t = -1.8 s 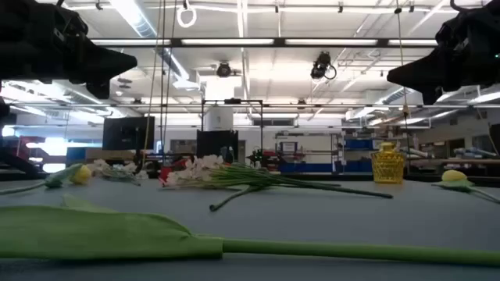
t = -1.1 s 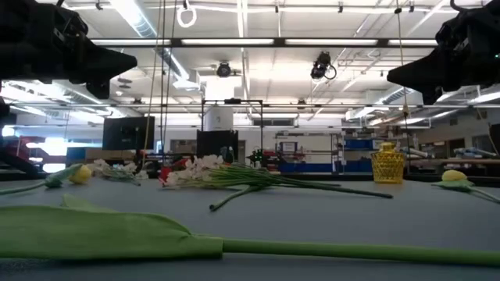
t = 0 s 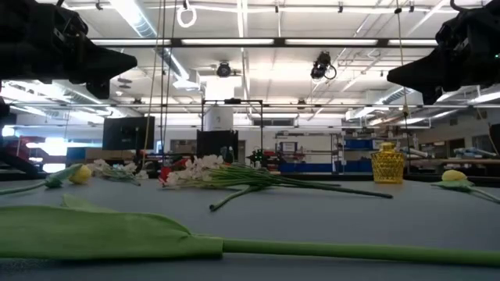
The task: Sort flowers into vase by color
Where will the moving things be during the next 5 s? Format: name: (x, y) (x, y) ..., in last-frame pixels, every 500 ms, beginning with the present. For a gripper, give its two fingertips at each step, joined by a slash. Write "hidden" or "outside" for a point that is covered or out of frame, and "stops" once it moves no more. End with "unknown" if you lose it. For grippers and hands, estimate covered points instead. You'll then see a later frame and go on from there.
yellow tulip: (466, 185) (466, 185) (466, 185) (466, 185) (466, 185) (466, 185) (466, 185) (466, 185) (466, 185) (454, 184) (429, 168)
robot's left gripper: (136, 64)/(135, 62) (136, 64)/(135, 62) (136, 64)/(135, 62) (139, 62)/(138, 60) (138, 50)/(137, 47) (150, 83)/(151, 80) (158, 98)/(163, 88) (157, 103)/(164, 90) (157, 104)/(164, 91) (158, 114)/(166, 102) (158, 117)/(166, 106)
robot's right gripper: (389, 75)/(387, 79) (389, 75)/(387, 79) (389, 75)/(387, 79) (389, 52)/(390, 57) (392, 56)/(392, 62) (374, 55)/(375, 62) (355, 92)/(360, 97) (414, 125)/(431, 129) (454, 165)/(475, 161) (457, 197)/(480, 196) (437, 181)/(439, 181)

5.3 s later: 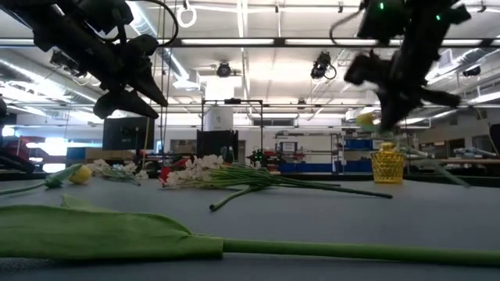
yellow tulip: (402, 146) (357, 66) (370, 71) (374, 81) (371, 94) (367, 106) stops
white flower bunch: (244, 176) (244, 176) (244, 176) (244, 176) (244, 176) (244, 176) (244, 176) (244, 176) (245, 176) (248, 170) (253, 136)
robot's left gripper: (158, 117)/(167, 105) (160, 114)/(168, 104) (165, 109)/(173, 97) (166, 106)/(175, 95) (166, 105)/(175, 95) (169, 104)/(176, 93) (168, 104)/(174, 96) (161, 113)/(164, 106) (156, 118)/(158, 112) (148, 125)/(149, 119) (148, 125)/(148, 119)
robot's right gripper: (380, 132)/(381, 133) (355, 63)/(355, 63) (372, 61)/(373, 61) (373, 89)/(374, 89) (370, 117)/(380, 120) (368, 113)/(381, 119) (309, 91)/(319, 102) (255, 108)/(264, 122) (254, 166)/(266, 171) (267, 192)/(275, 194) (266, 136)/(267, 136)

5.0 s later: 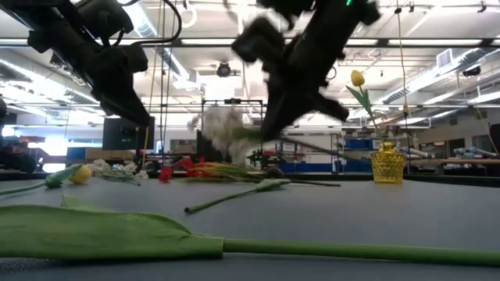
white flower bunch: (253, 136) (262, 54) (259, 12) (245, 1) (245, 4) (243, 4) (243, 11) (277, 33) (349, 32) (375, 55) (377, 81)
robot's left gripper: (148, 125)/(148, 119) (167, 105)/(168, 96) (208, 36)/(208, 22) (227, 37)/(230, 21) (262, 30)/(266, 19) (250, 31)/(250, 30) (244, 32)/(243, 31) (239, 50)/(238, 41) (236, 55)/(237, 44) (239, 53)/(239, 43) (240, 53)/(242, 42)
robot's right gripper: (266, 136)/(267, 136) (270, 60)/(271, 60) (260, 17)/(261, 17) outside/(240, 0) (237, 7)/(237, 8) (242, 6)/(243, 11) (242, 2)/(246, 17) (270, 41)/(271, 42) (348, 45)/(349, 45) (374, 66)/(374, 66) (372, 89)/(374, 89)

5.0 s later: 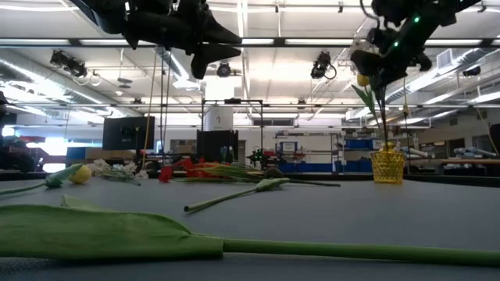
white flower bunch: (377, 81) (369, 91) (365, 97) stops
white flower bunch: (116, 172) (116, 172) (117, 172) (117, 172) (118, 172) (140, 147) (200, 54) (242, 5) (267, 2) (289, 9) (332, 33)
robot's left gripper: (240, 53)/(242, 42) (229, 81)/(234, 69) (158, 137)/(169, 129) (122, 154)/(136, 154) (121, 177)/(136, 177) (132, 163)/(133, 163) (214, 20)/(214, 19) outside outside (282, 11)/(282, 5) (273, 48)/(275, 35)
robot's right gripper: (372, 89)/(374, 89) (375, 91)/(390, 94) (350, 39)/(362, 51) (329, 46)/(341, 59) (326, 47)/(338, 60) (334, 34)/(345, 47) outside/(363, 13) outside outside outside (324, 25)/(324, 25)

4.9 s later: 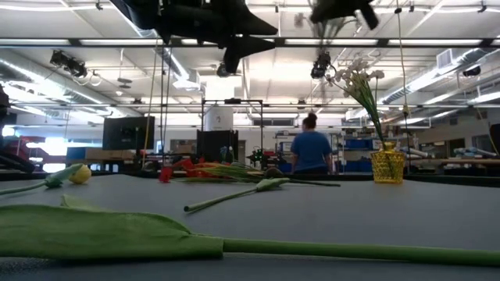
white flower bunch: (325, 30) (361, 45) (387, 58) (395, 56) (381, 44) (368, 58) (383, 55) (406, 48) (388, 61) (383, 85) (383, 98)
robot's left gripper: (274, 46)/(276, 33) (271, 51)/(274, 38) (249, 60)/(252, 48) (250, 56)/(253, 45) (245, 54)/(248, 43) (226, 42)/(228, 32) (222, 44)/(223, 30) (228, 36)/(232, 21) (228, 37)/(233, 22) (225, 53)/(231, 40) (163, 129)/(177, 120)
robot's right gripper: (311, 21)/(312, 21) (348, 27)/(348, 28) (377, 60)/(377, 60) (384, 56)/(385, 56) (370, 44)/(371, 45) (357, 54)/(357, 55) (372, 55)/(372, 55) (397, 48)/(397, 48) (380, 59)/(380, 59) (370, 81)/(377, 80) (387, 98)/(402, 99)

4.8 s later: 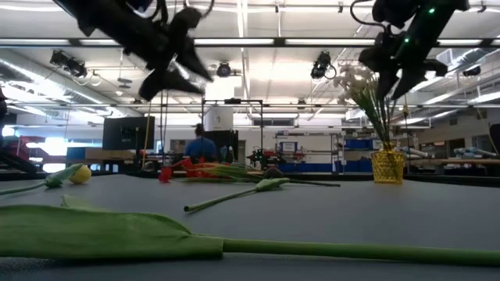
yellow tulip: (52, 180) (52, 180) (52, 180) (52, 180) (51, 181) (49, 181) (48, 180) (56, 178) (131, 141) (226, 64) (264, 15)
robot's left gripper: (204, 95)/(213, 82) (137, 141)/(152, 135) (112, 147)/(127, 142) (74, 171)/(90, 170) (72, 176)/(89, 174) (69, 190)/(87, 191) (53, 168)/(72, 169) (36, 193)/(53, 193) (118, 161)/(121, 160) (249, 42)/(249, 40) outside
robot's right gripper: (378, 98)/(391, 99) (385, 91)/(400, 93) (384, 89)/(400, 91) (379, 88)/(395, 92) (377, 86)/(393, 91) (373, 83)/(388, 89) (378, 85)/(392, 89) (379, 85)/(391, 89) (357, 69)/(366, 76) (321, 19)/(327, 34) outside/(277, 16)

